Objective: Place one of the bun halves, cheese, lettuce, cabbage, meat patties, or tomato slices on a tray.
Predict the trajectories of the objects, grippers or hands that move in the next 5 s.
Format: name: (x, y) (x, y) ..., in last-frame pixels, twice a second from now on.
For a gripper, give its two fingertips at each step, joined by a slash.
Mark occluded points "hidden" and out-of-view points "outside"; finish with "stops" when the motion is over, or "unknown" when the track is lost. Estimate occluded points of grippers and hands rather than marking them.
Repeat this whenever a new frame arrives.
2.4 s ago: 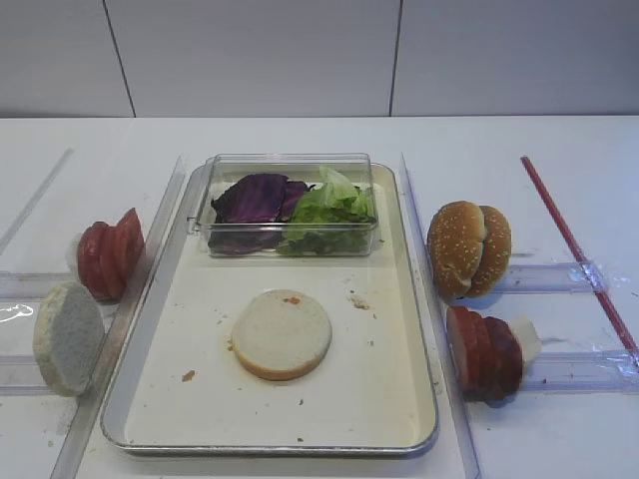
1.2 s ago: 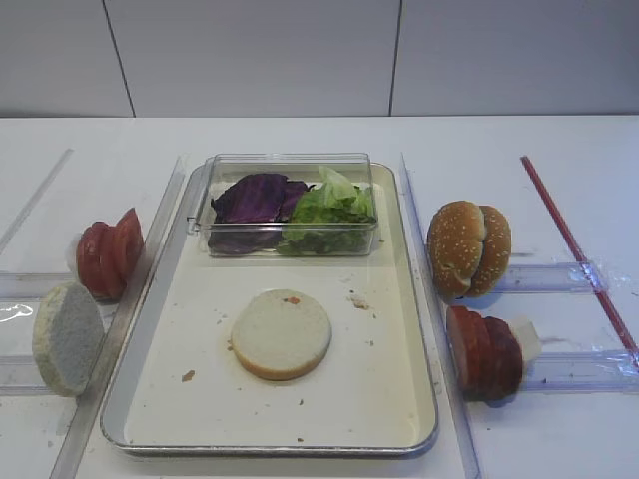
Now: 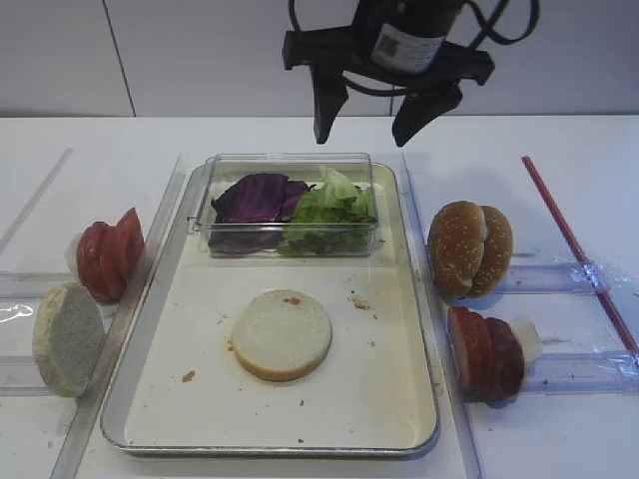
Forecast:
green lettuce leaf: (330, 207) (330, 207) (331, 208) (332, 210) (335, 209) (337, 207) (337, 199) (332, 169) (323, 122) (344, 163) (298, 257)
black robot gripper: (321, 143)/(399, 146) (307, 177)/(378, 176) (297, 206)/(362, 202) (299, 218)/(353, 213) (307, 217)/(342, 214) (316, 216)/(331, 214) (316, 195)/(323, 195) (320, 151)/(327, 151) (321, 98)/(327, 98) (337, 133)/(345, 133) (284, 229)/(292, 229)

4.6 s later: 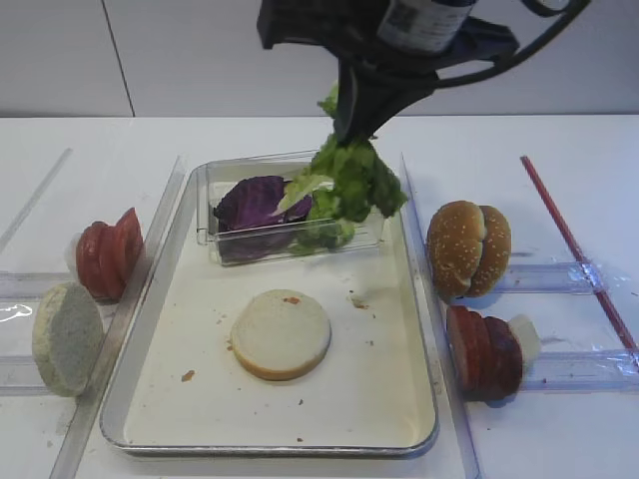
green lettuce leaf: (349, 175) (287, 276) (282, 315) (277, 327) (268, 331) stops
black robot gripper: (340, 144)/(349, 144) (273, 249)/(281, 249) (273, 293)/(281, 293) (262, 308)/(292, 301) (240, 311)/(320, 290) (218, 290)/(317, 266) (243, 224)/(342, 211) outside outside outside outside

